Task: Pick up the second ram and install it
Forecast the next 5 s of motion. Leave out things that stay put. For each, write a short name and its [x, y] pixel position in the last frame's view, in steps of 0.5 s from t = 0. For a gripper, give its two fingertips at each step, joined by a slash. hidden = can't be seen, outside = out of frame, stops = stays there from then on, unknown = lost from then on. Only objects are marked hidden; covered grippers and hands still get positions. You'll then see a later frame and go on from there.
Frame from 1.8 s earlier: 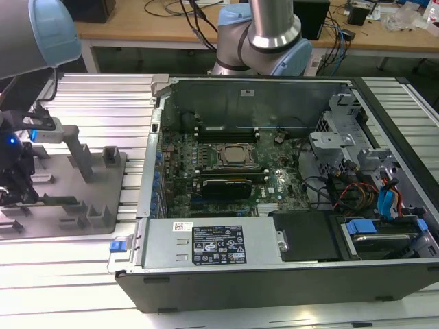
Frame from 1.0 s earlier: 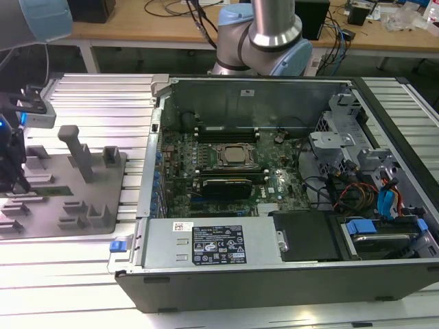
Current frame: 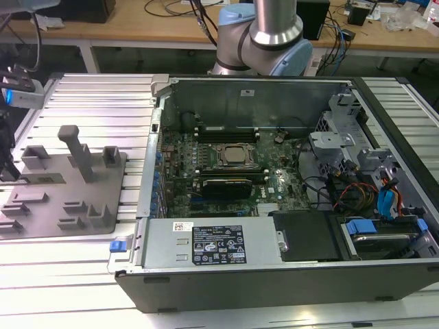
green RAM stick: [25, 179] [20, 171] [15, 160] [12, 145] [10, 131] [8, 120] [6, 111] [8, 110] [10, 110] [13, 110] [18, 110]
gripper: [11, 188]/[11, 188] [7, 183]/[7, 183] outside outside outside outside outside outside outside outside outside

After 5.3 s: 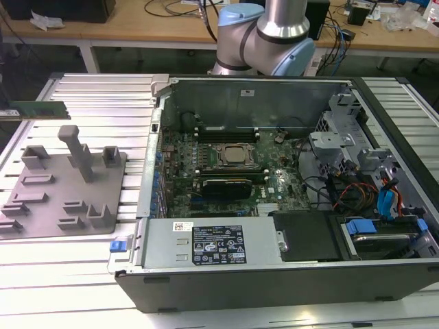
green RAM stick: [21, 110] [29, 110] [37, 110] [46, 110] [58, 110] [69, 110] [86, 110] [107, 110] [129, 110] [147, 110] [166, 110]
gripper: [3, 119]/[3, 119] [17, 119]/[17, 119] [31, 118]/[31, 118] [39, 118]/[39, 118] [51, 118]/[51, 118] [61, 118]/[61, 118] [79, 118]/[79, 118] [96, 118]/[96, 118] [120, 118]/[120, 118] [138, 118]/[138, 118] [153, 117]/[153, 117]

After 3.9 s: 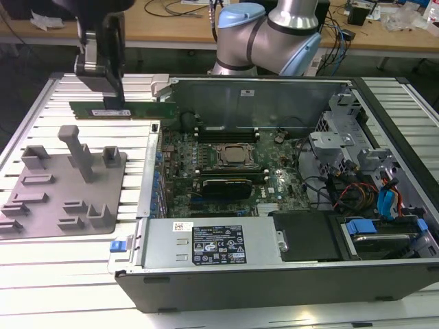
green RAM stick: [125, 110] [143, 110] [162, 110] [180, 110] [199, 110] [216, 111] [231, 111] [235, 107] [236, 107] [236, 113] [236, 115]
gripper: [116, 118]/[116, 118] [133, 118]/[133, 118] [151, 118]/[151, 118] [170, 117]/[170, 117] [184, 117]/[184, 117] [207, 117]/[207, 117] [222, 117]/[222, 117] [230, 115]/[230, 115] [228, 113]/[228, 113] [229, 118]/[229, 118] [229, 120]/[229, 120]

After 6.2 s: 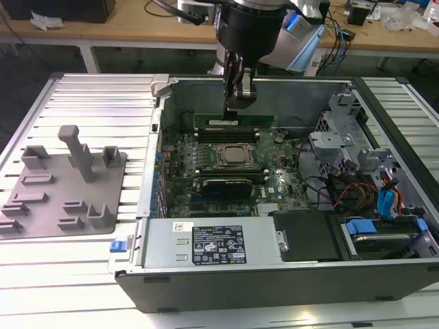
green RAM stick: [233, 121] [232, 124] [231, 129] [230, 135] [230, 140] [230, 140] [230, 140] [230, 141] [230, 146] [230, 151] [229, 155]
gripper: [226, 127]/[226, 127] [226, 128]/[226, 128] [225, 136]/[225, 136] [224, 141]/[224, 141] [223, 146]/[223, 146] [223, 146]/[223, 146] [223, 146]/[223, 146] [223, 148]/[223, 148] [223, 154]/[223, 154] [222, 156]/[222, 156] [222, 161]/[222, 161]

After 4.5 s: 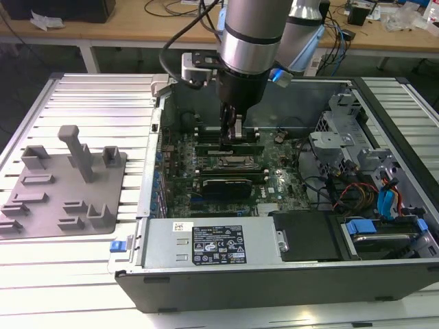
green RAM stick: [230, 151] [229, 155] [229, 159] [229, 162] [230, 164] [230, 165] stops
gripper: [222, 156]/[222, 156] [222, 161]/[222, 161] [222, 164]/[222, 164] [221, 168]/[221, 168] [223, 169]/[223, 169] [223, 171]/[223, 171] [225, 172]/[225, 172] stops

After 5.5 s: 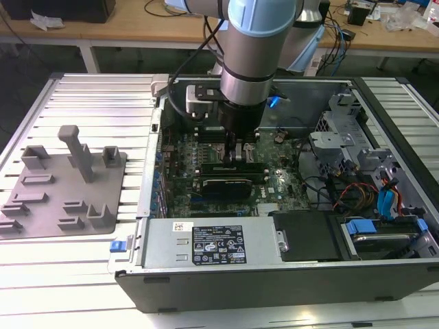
gripper: [226, 173]/[226, 173] [226, 173]/[226, 173] [226, 173]/[226, 173] [226, 174]/[226, 174] [226, 174]/[226, 174] [225, 175]/[225, 175] [225, 176]/[225, 176] [225, 176]/[225, 177] [226, 168]/[226, 173] [226, 166]/[227, 171] [233, 166]/[234, 171]

